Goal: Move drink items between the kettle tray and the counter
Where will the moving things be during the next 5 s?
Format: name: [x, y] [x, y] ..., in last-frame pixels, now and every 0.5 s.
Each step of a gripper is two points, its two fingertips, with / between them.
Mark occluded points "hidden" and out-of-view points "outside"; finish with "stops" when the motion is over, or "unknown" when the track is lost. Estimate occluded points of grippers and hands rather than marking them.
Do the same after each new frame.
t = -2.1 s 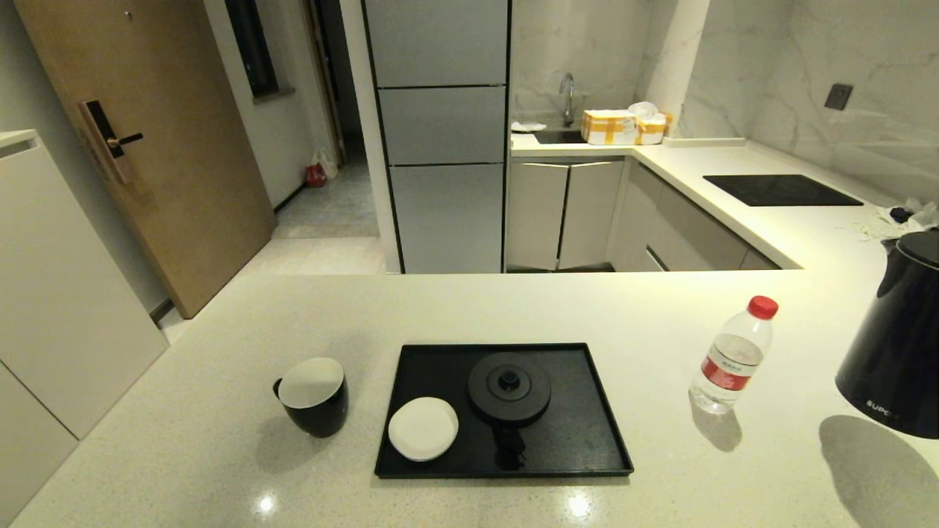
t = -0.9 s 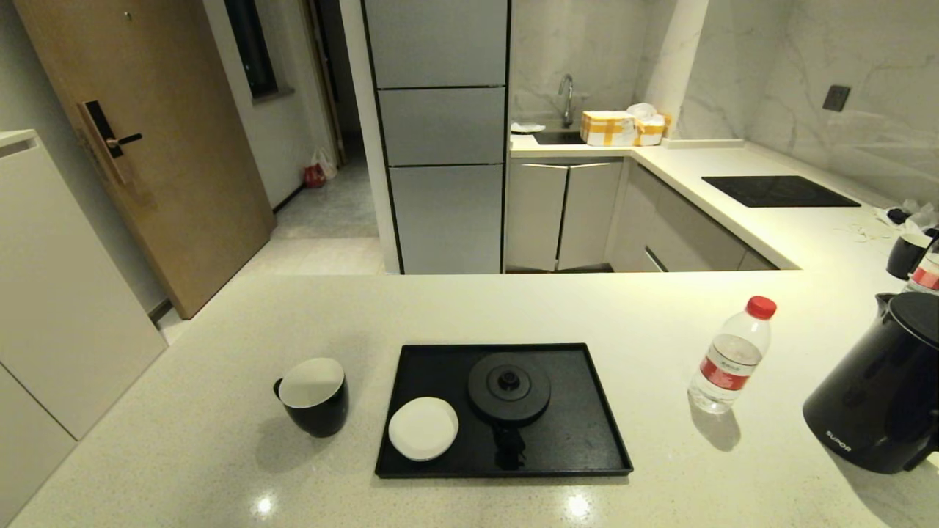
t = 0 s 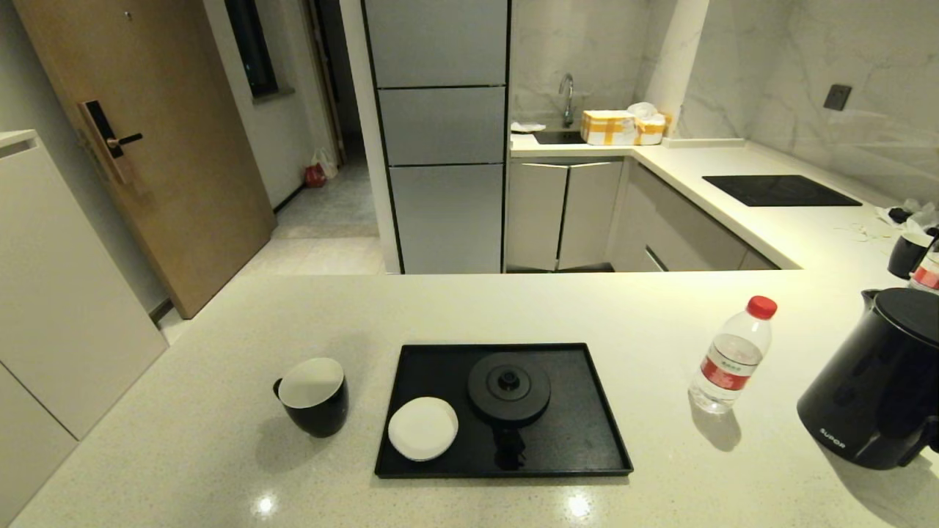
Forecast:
black electric kettle: [886, 381] [882, 378] [882, 378] [876, 373] [869, 367] [860, 358] stops
robot's right gripper: outside outside outside [933, 414]/outside [919, 413]/outside [896, 409]/outside [895, 411]/outside [907, 417]/outside [936, 422]/outside outside outside

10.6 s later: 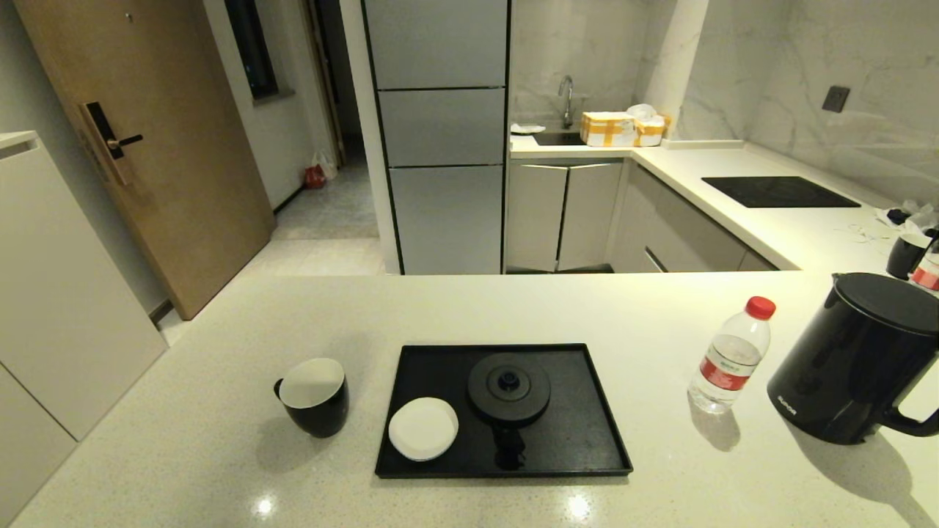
robot's left gripper: outside outside outside [109, 507]/[113, 507] [244, 492]/[247, 492] [284, 471]/[287, 472] [253, 476]/[293, 477] [260, 450]/[320, 449] [272, 428]/[337, 426] [278, 410]/[345, 407] [288, 400]/[353, 396]

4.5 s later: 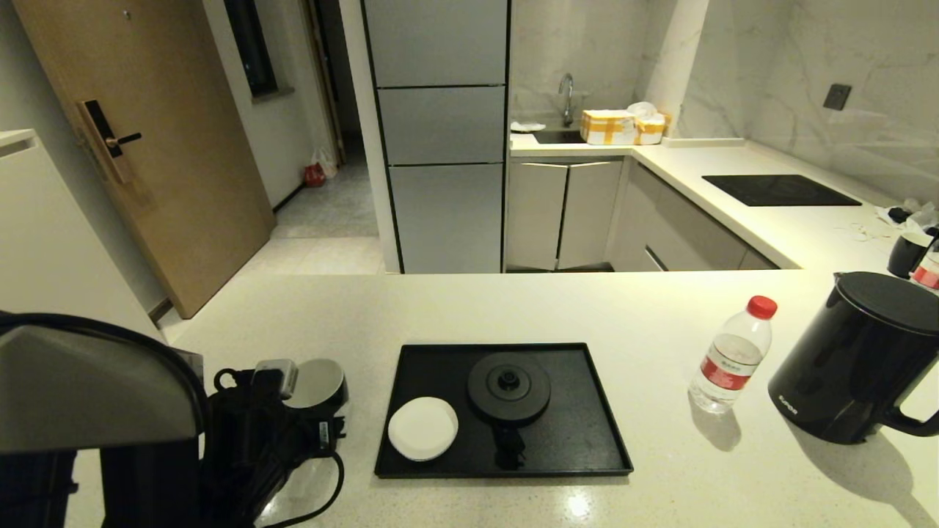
black mug with white interior: [312, 397] [317, 395] [321, 390] [324, 384] [327, 378] [327, 378] [327, 378] [328, 378] [337, 378] [346, 377] [356, 376]
robot's left gripper: [278, 411]/[344, 408] [287, 400]/[353, 397] [292, 391]/[356, 387] [296, 385]/[358, 381] [297, 381]/[359, 376] [298, 385]/[359, 381] [298, 389]/[360, 385] [302, 392]/[356, 388] [304, 390]/[358, 387] [324, 385]/[379, 385] [332, 374]/[388, 375]

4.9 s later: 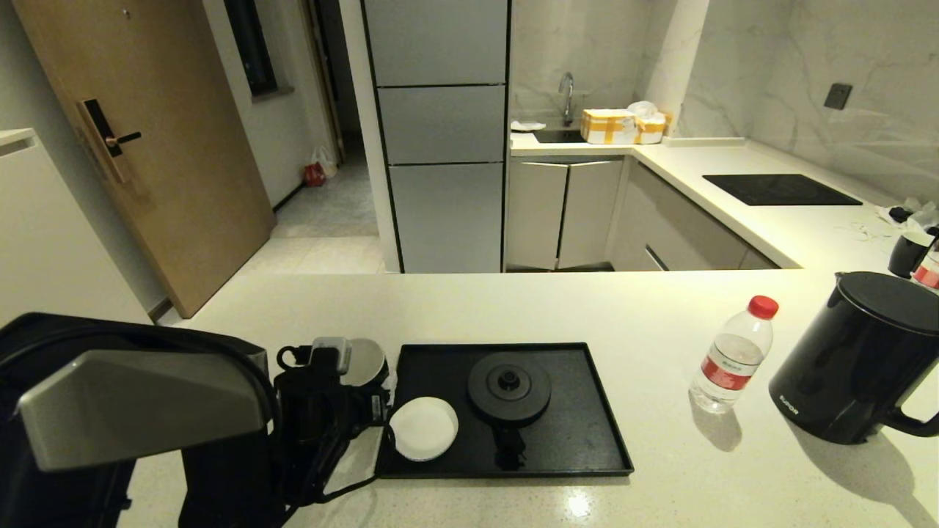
black mug with white interior: [354, 377] [370, 373] [406, 392] [412, 404] [413, 408] stops
robot's left gripper: [331, 376]/[387, 377] [345, 368]/[402, 372] [378, 387]/[436, 399] [382, 398]/[439, 411] [386, 404]/[442, 417] [388, 410]/[444, 424] [386, 410]/[448, 425] [384, 409]/[448, 425] [384, 405]/[449, 420] [381, 404]/[447, 417] [378, 411]/[445, 425]

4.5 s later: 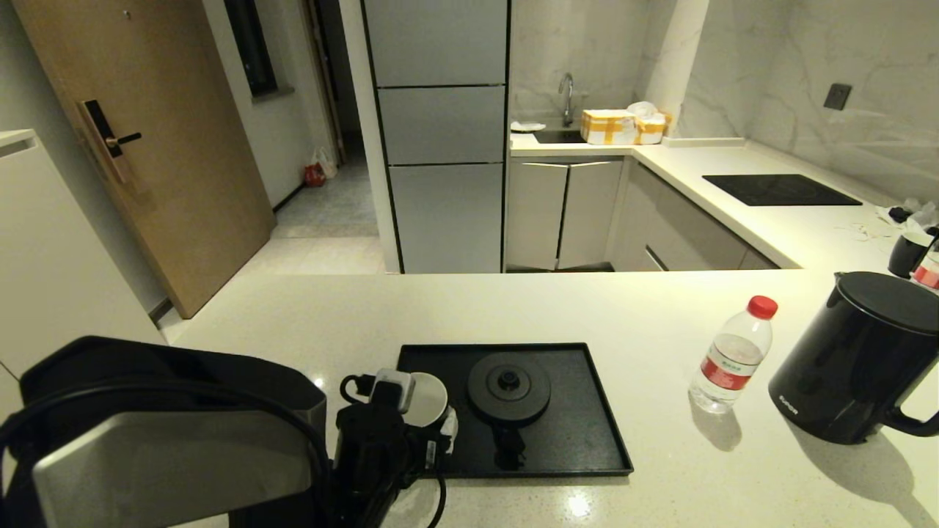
robot's left gripper: [381, 403]/[447, 417] [378, 410]/[444, 424] [373, 425]/[440, 441] [369, 435]/[437, 450] [368, 441]/[437, 457] [371, 449]/[439, 467] [370, 462]/[438, 480] [363, 470]/[432, 488] stops

